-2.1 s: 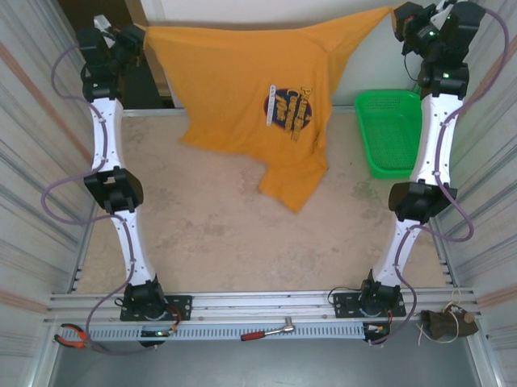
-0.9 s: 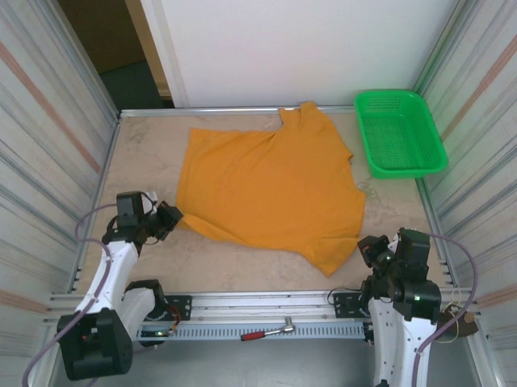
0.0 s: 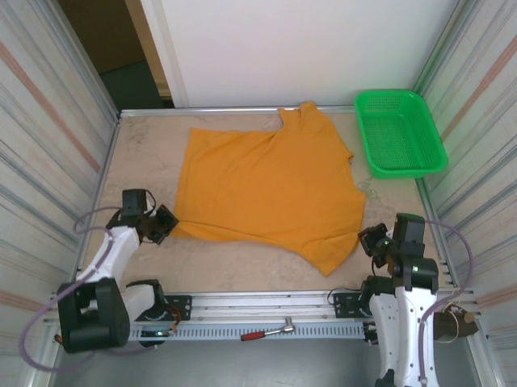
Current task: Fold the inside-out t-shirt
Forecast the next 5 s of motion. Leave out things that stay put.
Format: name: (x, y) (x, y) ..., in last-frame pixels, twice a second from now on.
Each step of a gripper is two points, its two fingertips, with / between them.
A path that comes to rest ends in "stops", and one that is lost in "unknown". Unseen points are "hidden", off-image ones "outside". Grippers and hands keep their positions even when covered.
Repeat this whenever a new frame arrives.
orange t-shirt: (275, 185) (273, 175) (273, 172) (273, 172) (273, 172) (273, 172) (270, 184) stops
robot's left gripper: (177, 223)/(177, 222) (175, 196)/(175, 195) (176, 185)/(182, 177) (173, 205)/(182, 193) (182, 221)/(191, 211) (182, 213)/(182, 212) (170, 234)/(178, 222) (161, 212)/(173, 198) (162, 210)/(174, 196) stops
robot's right gripper: (360, 235)/(360, 235) (363, 201)/(363, 201) (357, 160)/(364, 171) (351, 198)/(364, 211) (340, 216)/(352, 226) (354, 217)/(354, 218) (354, 229)/(362, 237) (327, 225)/(340, 232) (320, 233)/(330, 238) (325, 234)/(325, 235) (315, 193)/(315, 193)

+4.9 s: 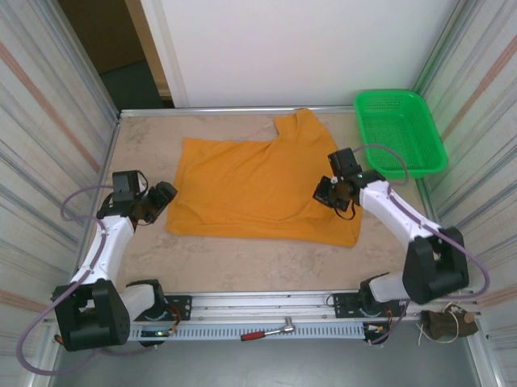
orange t-shirt: (269, 186) (269, 185) (269, 185) (269, 185) (269, 185) (269, 183) (269, 183) (269, 182) (269, 180) (269, 177) (269, 176)
robot's left gripper: (162, 207)/(174, 193) (164, 207)/(176, 193) (166, 208)/(178, 194) (166, 204)/(180, 192) (167, 204)/(180, 191) (166, 202)/(179, 189) (174, 203)/(188, 193) (185, 202)/(185, 201) (173, 183)/(173, 183) (168, 191)/(182, 180) (172, 218)/(185, 206)
robot's right gripper: (319, 199)/(319, 199) (300, 181)/(305, 183) (333, 181)/(345, 188) (343, 195)/(352, 201) (346, 198)/(346, 198) (351, 173)/(351, 174) (348, 184)/(349, 184) (349, 183)/(349, 184) (352, 161)/(352, 161) (347, 177)/(358, 185) (336, 204)/(347, 210)

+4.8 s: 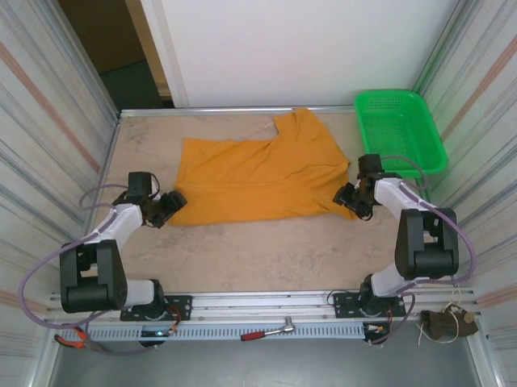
orange t-shirt: (269, 176) (269, 175) (269, 181) (268, 193) (266, 197) stops
robot's left gripper: (171, 215)/(184, 203) (174, 217)/(185, 207) (175, 215)/(176, 215) (167, 234)/(172, 228) (175, 210)/(187, 198) (180, 236)/(191, 223) (163, 203)/(178, 188) (166, 160)/(182, 150) (168, 161)/(185, 151) stops
robot's right gripper: (337, 202)/(350, 209) (343, 207)/(343, 207) (356, 220)/(356, 220) (355, 232)/(361, 237) (331, 213)/(335, 216) (343, 236)/(347, 242) (348, 195)/(356, 205) (301, 112)/(317, 120) (299, 125)/(315, 131) (294, 119)/(308, 126) (297, 123)/(297, 123)

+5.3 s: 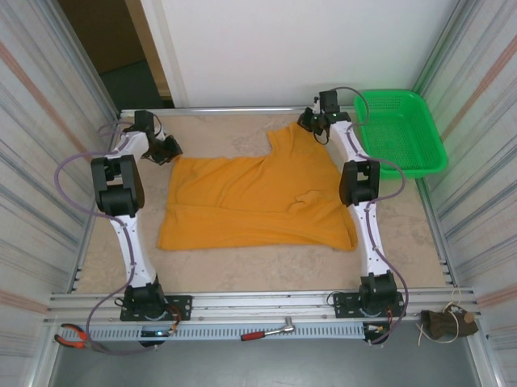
orange t-shirt: (263, 198) (263, 198) (263, 198) (263, 198) (263, 198) (263, 198) (263, 198) (262, 201) (261, 204) (260, 206) (260, 209)
robot's left gripper: (179, 155)/(181, 154) (182, 151)/(183, 151) (184, 153)/(185, 153) (185, 150)/(185, 149) (185, 150)/(186, 150) (186, 149)/(186, 149) (185, 148)/(185, 148) (180, 147)/(181, 146) (173, 151)/(173, 151) (171, 162)/(171, 162) (169, 172)/(169, 172)
robot's right gripper: (299, 122)/(299, 122) (304, 100)/(309, 103) (294, 116)/(310, 121) (289, 123)/(304, 126) (289, 124)/(304, 127) (293, 127)/(306, 131) (295, 135)/(295, 135) (309, 129)/(309, 129) (316, 141)/(316, 141) (310, 170)/(310, 170) (320, 189)/(320, 189)

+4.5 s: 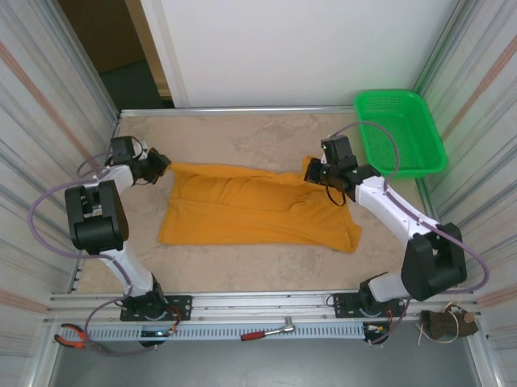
robot's left gripper: (171, 163)/(171, 162) (169, 172)/(169, 172) (166, 187)/(171, 177) (159, 183)/(167, 170) (159, 182)/(167, 169) (159, 182)/(167, 169) (160, 182)/(168, 170) (173, 187)/(184, 176) (178, 191)/(188, 180) (182, 194)/(194, 183) (191, 213)/(202, 202)
robot's right gripper: (310, 170)/(311, 171) (320, 190)/(320, 190) (320, 189)/(333, 193) (313, 198)/(324, 200) (311, 204)/(311, 204) (314, 199)/(330, 204) (275, 217)/(286, 216) (319, 224)/(332, 227) (321, 224)/(333, 229) (336, 192)/(347, 198) (334, 196)/(342, 200)

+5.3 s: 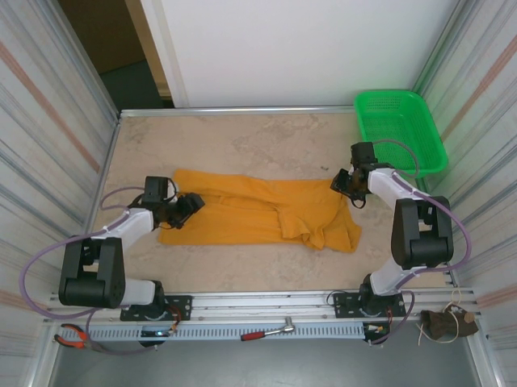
robot's left gripper: (192, 216)/(203, 205) (192, 218)/(203, 208) (192, 218)/(203, 207) (192, 216)/(203, 205) (192, 216)/(203, 205) (192, 217)/(203, 206) (186, 203)/(198, 191) (193, 184)/(205, 173) (193, 196)/(204, 185) (194, 172)/(208, 163) (200, 191)/(213, 183)
robot's right gripper: (335, 187)/(344, 191) (335, 191)/(339, 193) (343, 167)/(343, 167) (336, 183)/(345, 188) (328, 198)/(333, 201) (341, 188)/(341, 188) (337, 192)/(348, 197) (321, 203)/(332, 208) (326, 223)/(337, 231) (348, 181)/(365, 195) (336, 191)/(352, 204)

